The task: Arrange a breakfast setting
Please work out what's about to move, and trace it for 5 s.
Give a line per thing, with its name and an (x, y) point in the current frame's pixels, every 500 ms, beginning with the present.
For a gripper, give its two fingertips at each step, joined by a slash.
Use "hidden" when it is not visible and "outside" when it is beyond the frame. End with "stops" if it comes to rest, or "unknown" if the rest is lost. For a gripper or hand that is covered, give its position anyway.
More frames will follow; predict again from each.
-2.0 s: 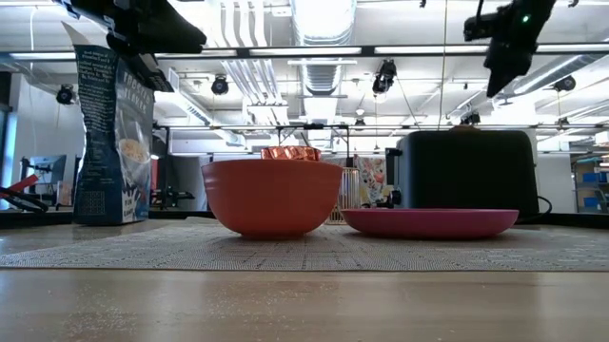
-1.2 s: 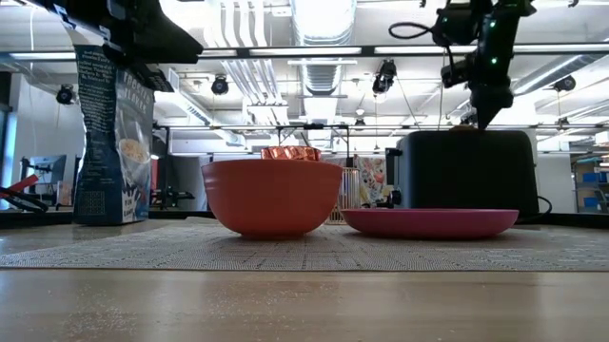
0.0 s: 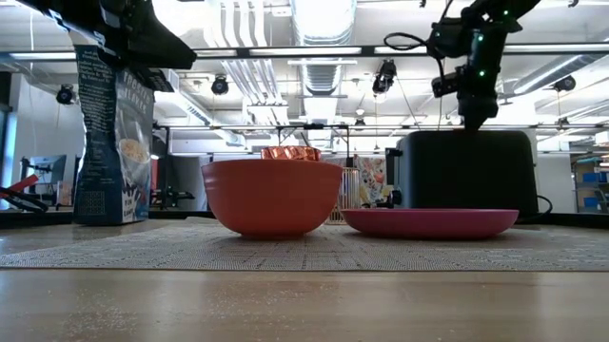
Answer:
robot's left gripper: (193, 65)/(197, 59) (193, 67)/(197, 61) (191, 71)/(195, 65) (191, 72)/(194, 66) (189, 75)/(193, 69) (171, 87)/(177, 83) (165, 93)/(171, 90) stops
robot's right gripper: (464, 139)/(464, 137) (467, 133)/(467, 131) (470, 136)/(470, 134) (469, 136)/(469, 136) (468, 137)/(469, 134) (469, 134)/(470, 132) (464, 132)/(466, 130) (459, 133)/(461, 129) (452, 146)/(452, 143) (449, 142)/(449, 140) (449, 141)/(449, 140)

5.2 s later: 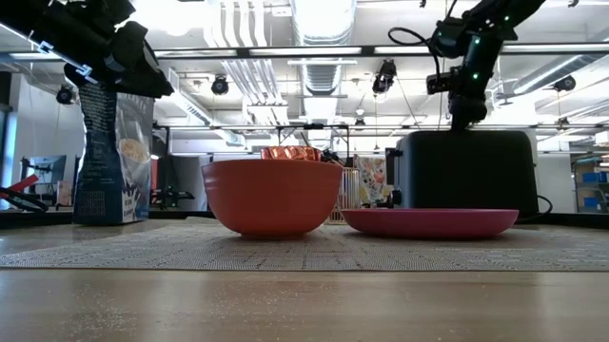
slice of toast: (461, 150) (458, 131) (454, 106) (448, 117) (442, 128) (434, 145) (431, 181) (426, 185) hidden hidden hidden
robot's left gripper: (163, 94)/(171, 92) (163, 94)/(172, 92) (163, 94)/(172, 92) (166, 90)/(175, 87) (167, 89)/(176, 85) (168, 88)/(176, 85) (168, 88)/(176, 85) (168, 88)/(176, 86) (168, 87)/(176, 85) stops
robot's right gripper: (450, 137)/(450, 136) (451, 115)/(451, 115) (456, 89)/(457, 89) (444, 53)/(445, 54) (441, 86)/(441, 88) (429, 110)/(429, 112) (420, 137)/(420, 139) (418, 121)/(422, 137) (443, 54)/(449, 72) outside outside

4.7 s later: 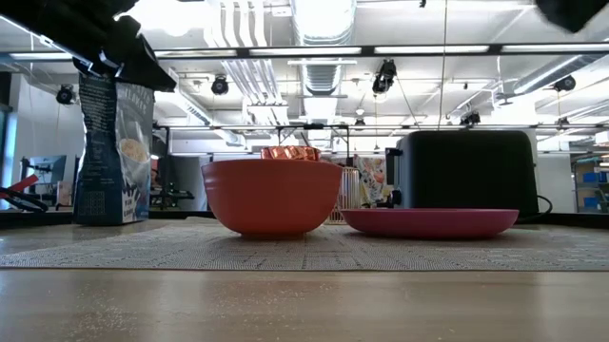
robot's left gripper: (169, 85)/(175, 85) (167, 80)/(173, 78) (166, 77)/(172, 73) stops

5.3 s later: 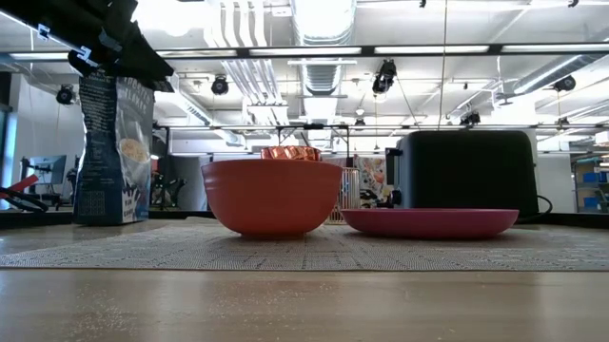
dark red apple: hidden hidden hidden hidden hidden hidden hidden (390, 110) (395, 136) (386, 145) (370, 147)
robot's right gripper: outside outside outside outside outside outside outside (391, 87)/(412, 96) (389, 133)/(407, 133) (394, 94)/(408, 106) (366, 125)/(384, 129)

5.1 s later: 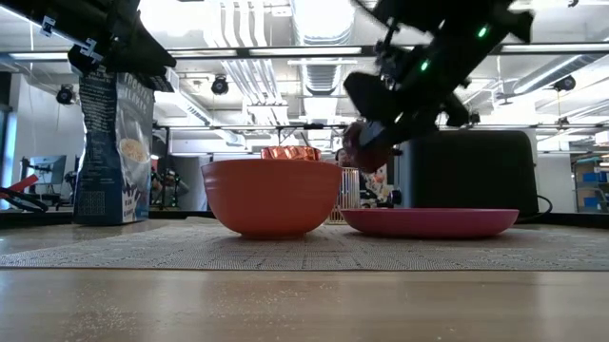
dark red apple: (367, 147) (354, 172) (341, 198) (344, 202) (347, 206) (342, 207) stops
robot's left gripper: (168, 70)/(176, 64) (167, 70)/(175, 65) (167, 70)/(175, 65) (167, 70)/(175, 65) (169, 72)/(177, 66) (170, 72)/(177, 66) (170, 72)/(177, 66) (178, 59)/(184, 54) (178, 60)/(185, 54) (181, 66)/(188, 62) (187, 67)/(194, 64)
robot's right gripper: (362, 133)/(380, 137) (337, 162)/(356, 169) (332, 176)/(352, 185) (322, 169)/(348, 182) (347, 114)/(369, 126) (338, 110)/(354, 123) (328, 127)/(339, 133) (317, 136)/(326, 139) (302, 146)/(310, 147) (306, 146)/(311, 146) (311, 143)/(311, 143)

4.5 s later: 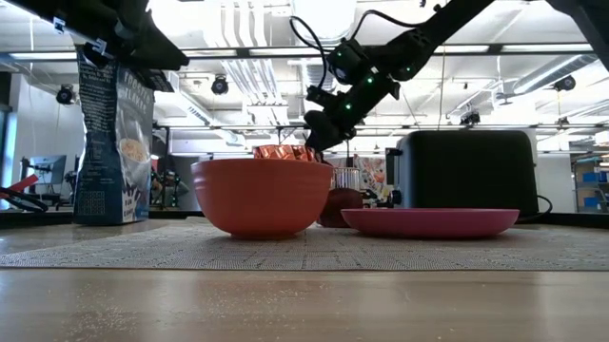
gold spoon: (324, 175) (329, 171) (333, 145) (322, 101) (307, 89) (293, 74) (278, 54) (273, 47) (265, 50) stops
robot's left gripper: (181, 66)/(188, 62) (187, 67)/(194, 64) (198, 48)/(205, 42) (202, 38)/(207, 33) (216, 12)/(219, 3) outside (238, 19)/(245, 12) (247, 0)/outside (279, 7)/outside (284, 15)/(292, 8) (288, 16)/(288, 15)
robot's right gripper: (306, 146)/(311, 146) (311, 143)/(311, 143) (321, 107)/(321, 107) (318, 48)/(318, 48) (310, 43)/(310, 43) (302, 18)/(302, 18) outside outside outside outside outside

